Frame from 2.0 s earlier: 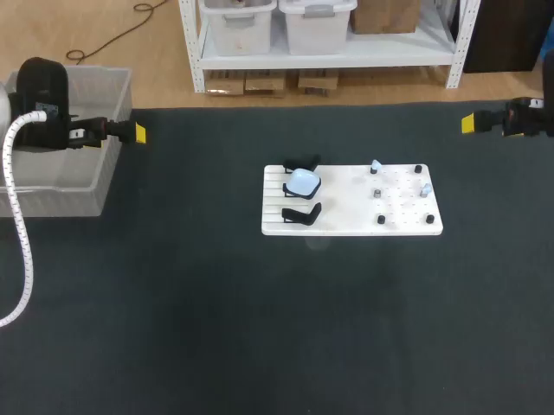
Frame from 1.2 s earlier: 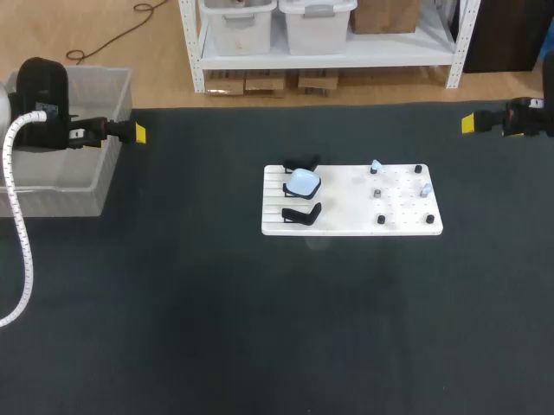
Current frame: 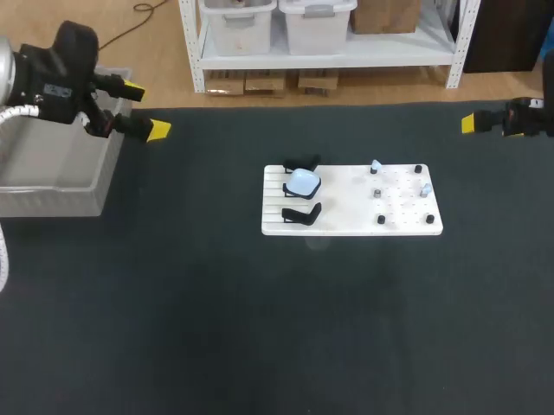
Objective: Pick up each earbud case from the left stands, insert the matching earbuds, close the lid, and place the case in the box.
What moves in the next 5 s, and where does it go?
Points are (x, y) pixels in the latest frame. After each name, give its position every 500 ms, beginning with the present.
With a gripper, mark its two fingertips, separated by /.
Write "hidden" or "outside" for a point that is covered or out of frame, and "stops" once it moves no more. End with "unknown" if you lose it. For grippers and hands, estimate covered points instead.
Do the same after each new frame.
robot's left gripper: (144, 96)/(165, 129) (189, 104)/(191, 146) (226, 126)/(223, 163) (248, 143)/(244, 176) (269, 161)/(268, 197) (276, 163)/(276, 199) (280, 165)/(279, 196) (286, 171)/(285, 198) (291, 174)/(291, 198) (295, 175)/(295, 195) (297, 176)/(298, 192)

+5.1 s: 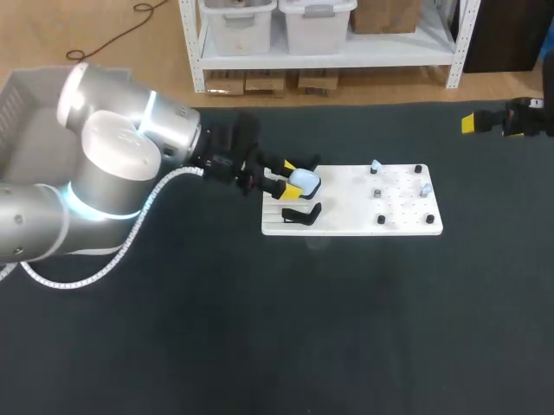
light blue earbud case: (303, 182) (303, 182) (304, 178) (293, 159) (287, 153) (285, 152) (285, 152) (288, 151) (294, 151) stops
robot's left gripper: (298, 177)/(299, 192) (300, 179)/(301, 193) (301, 178)/(302, 187) (293, 154)/(293, 163) (285, 152)/(286, 162) (286, 153)/(286, 163) (287, 152)/(287, 162) (290, 151)/(289, 160) (297, 151)/(297, 161) stops
robot's right gripper: (465, 128)/(504, 131) (465, 128)/(504, 131) (465, 128)/(504, 131) (465, 128)/(504, 131) (465, 128)/(504, 131) (465, 128)/(504, 131) (465, 128)/(504, 131) (443, 151)/(481, 146) (404, 162)/(444, 150) (372, 169)/(414, 153) (336, 174)/(379, 158)

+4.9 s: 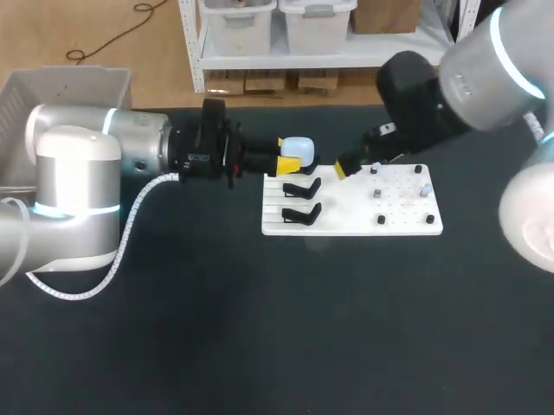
robot's right gripper: (342, 173)/(386, 157) (319, 173)/(362, 157) (304, 167)/(347, 153) (300, 160)/(343, 148) (301, 160)/(344, 148) (302, 154)/(345, 143) (311, 128)/(355, 116) (373, 132)/(420, 110) (414, 167)/(462, 142) (417, 192)/(461, 168) (414, 191)/(455, 177)

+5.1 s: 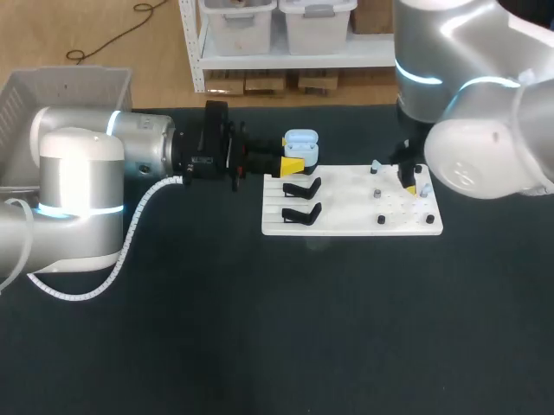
light blue earbud case: (301, 149) (301, 149) (301, 149) (301, 149) (301, 149) (302, 151) (304, 157) (304, 164) (304, 165) (312, 171) (316, 177)
light blue earbud: (426, 189) (426, 189) (426, 189) (426, 189) (427, 187) (421, 179) (407, 169) (401, 167) (403, 169) (392, 170) (372, 166)
robot's left gripper: (303, 152)/(303, 162) (303, 152)/(303, 162) (303, 152)/(303, 162) (303, 152)/(303, 162) (303, 152)/(303, 162) (303, 152)/(303, 162) (306, 158)/(305, 168) (307, 167)/(307, 178) (307, 167)/(306, 178) (314, 174)/(314, 185) (319, 181)/(318, 192)
robot's right gripper: (416, 191)/(454, 177) (421, 190)/(443, 184) (423, 191)/(439, 186) (424, 193)/(436, 189) (426, 193)/(435, 190) (416, 179)/(425, 176) (404, 172)/(414, 169) (395, 171)/(406, 170) (399, 174)/(409, 172) (389, 174)/(400, 175) (371, 168)/(381, 170)

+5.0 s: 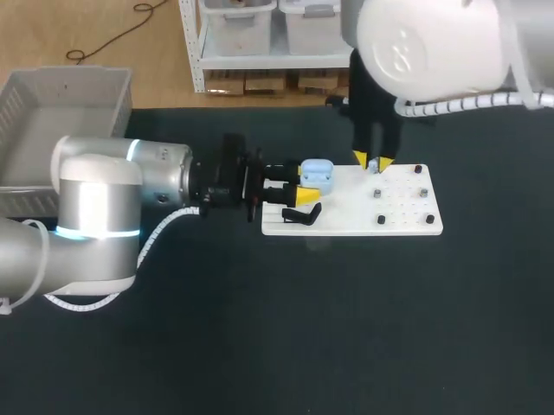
light blue earbud: (372, 166) (364, 167) (353, 167) (338, 165) (332, 171) (328, 173) (326, 173) (327, 174) (329, 175) (329, 178) (330, 179)
robot's right gripper: (371, 168)/(381, 170) (360, 169)/(370, 171) (352, 172)/(362, 175) (337, 167)/(346, 170) (331, 172)/(340, 176) (330, 176)/(338, 180) (326, 175)/(334, 179) (329, 176)/(337, 180) (330, 177)/(337, 181) (323, 175)/(338, 182) (332, 149)/(352, 157)

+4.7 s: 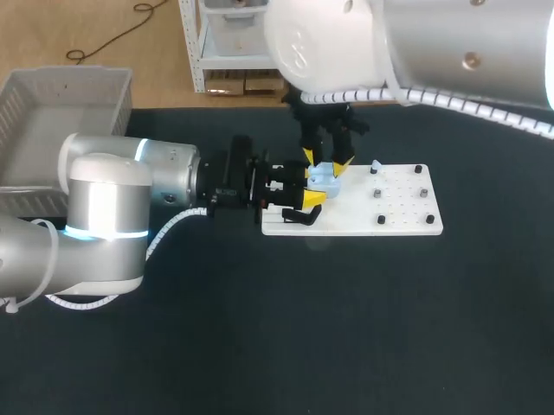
light blue earbud: (376, 165) (376, 165) (376, 165) (376, 165) (376, 165) (376, 165) (376, 165) (376, 163) (378, 158) (379, 153) (376, 133)
robot's right gripper: (320, 166)/(339, 175) (349, 142)/(370, 149) (380, 141)/(403, 148) (389, 145)/(411, 151) (375, 156)/(397, 162) (374, 162)/(391, 167) (372, 167)/(387, 171) (372, 167)/(382, 170) (372, 167)/(381, 169) (376, 154)/(385, 156) (372, 134)/(382, 137)

